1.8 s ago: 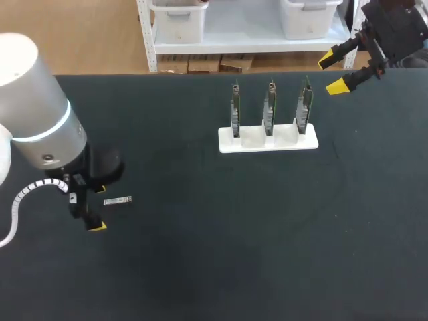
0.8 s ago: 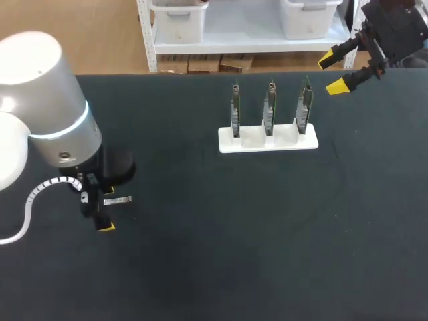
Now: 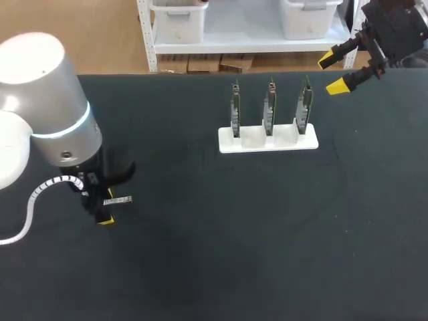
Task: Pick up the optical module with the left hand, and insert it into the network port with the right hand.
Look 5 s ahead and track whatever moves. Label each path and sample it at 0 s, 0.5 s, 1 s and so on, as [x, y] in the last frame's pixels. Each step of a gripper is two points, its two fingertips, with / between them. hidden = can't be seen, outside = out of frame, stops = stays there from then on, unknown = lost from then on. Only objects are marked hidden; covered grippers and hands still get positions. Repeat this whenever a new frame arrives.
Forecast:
silver optical module: [118, 201] [118, 204] [118, 202] [114, 195] [115, 187] [139, 160] [137, 161] [176, 116] [200, 89] [215, 75] [253, 48]
robot's left gripper: [108, 199]/[109, 221] [106, 208]/[106, 213] [107, 207]/[108, 211] [103, 198]/[103, 202] [106, 192]/[106, 196] [130, 166]/[130, 171] [129, 166]/[129, 171] [166, 126]/[166, 132] [192, 94]/[192, 100] [195, 90]/[195, 96] [251, 53]/[251, 59]

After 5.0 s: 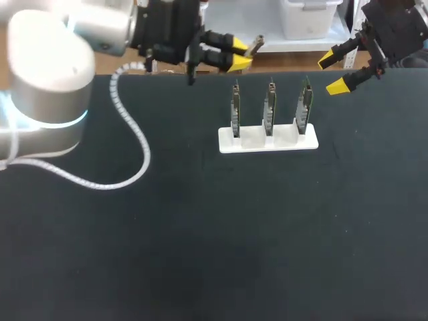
silver optical module: [253, 48] [272, 41] [279, 43] [297, 46] [303, 49] [308, 53] [314, 53] [318, 57] [321, 59] stops
robot's left gripper: [251, 53]/[251, 59] [266, 49]/[266, 55] [274, 54]/[275, 59] [297, 54]/[297, 59] [298, 61]/[298, 65] [300, 63]/[301, 68] [309, 64]/[311, 68] [313, 70]/[314, 73] [317, 70]/[318, 74] [317, 73]/[318, 77] [314, 76]/[316, 79]

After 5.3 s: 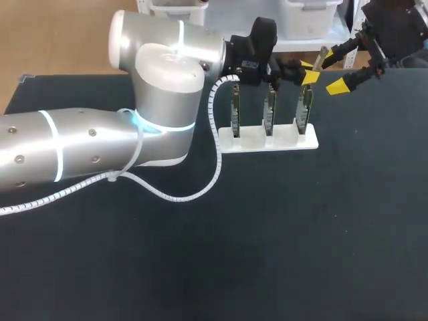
robot's right gripper: [328, 90]/[320, 66] [328, 90]/[320, 66] [328, 90]/[320, 66] [328, 90]/[320, 66] [328, 90]/[320, 66] [344, 84]/[337, 61] [347, 76]/[340, 49] [339, 70]/[330, 43] [333, 71]/[322, 45] [329, 71]/[317, 44] [327, 71]/[316, 45]

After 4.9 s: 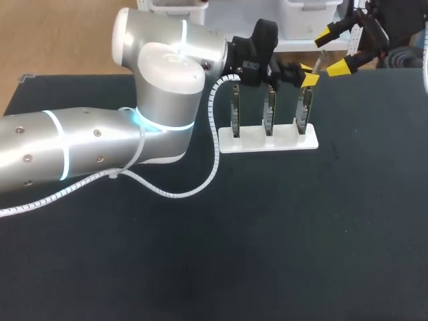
robot's left gripper: [314, 76]/[315, 79] [314, 76]/[315, 79] [314, 76]/[315, 79] [313, 76]/[315, 79] [312, 71]/[317, 83] [309, 65]/[320, 88] [307, 60]/[317, 85] [299, 62]/[309, 86] [299, 67]/[308, 92] stops
robot's right gripper: [327, 71]/[316, 45] [326, 70]/[315, 44] [325, 68]/[315, 46] [320, 60]/[319, 56] stops

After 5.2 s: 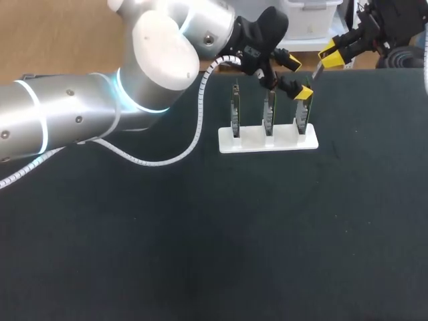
silver optical module: [320, 68] [321, 67] [322, 68] [322, 68] [320, 69] [318, 71] [316, 72] [315, 72] [314, 73] stops
robot's right gripper: [322, 62]/[320, 58] [323, 62]/[322, 58] [324, 61]/[322, 57] [323, 62]/[321, 58] [321, 64]/[319, 61] [319, 66]/[317, 62] [317, 69]/[315, 65] [318, 68]/[316, 64] [314, 68]/[313, 64] stops

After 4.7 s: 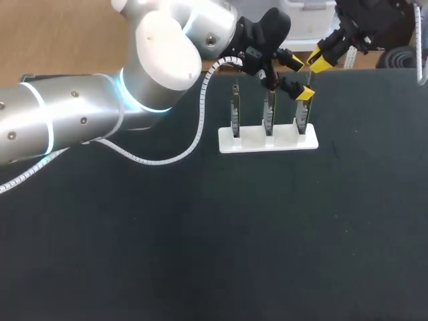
robot's right gripper: [312, 68]/[310, 64] [312, 68]/[311, 64] [311, 70]/[310, 66] [312, 71]/[310, 67] [311, 70]/[309, 66] [310, 70]/[309, 67] [310, 72]/[308, 68] [309, 73]/[308, 69] [309, 74]/[307, 70] stops

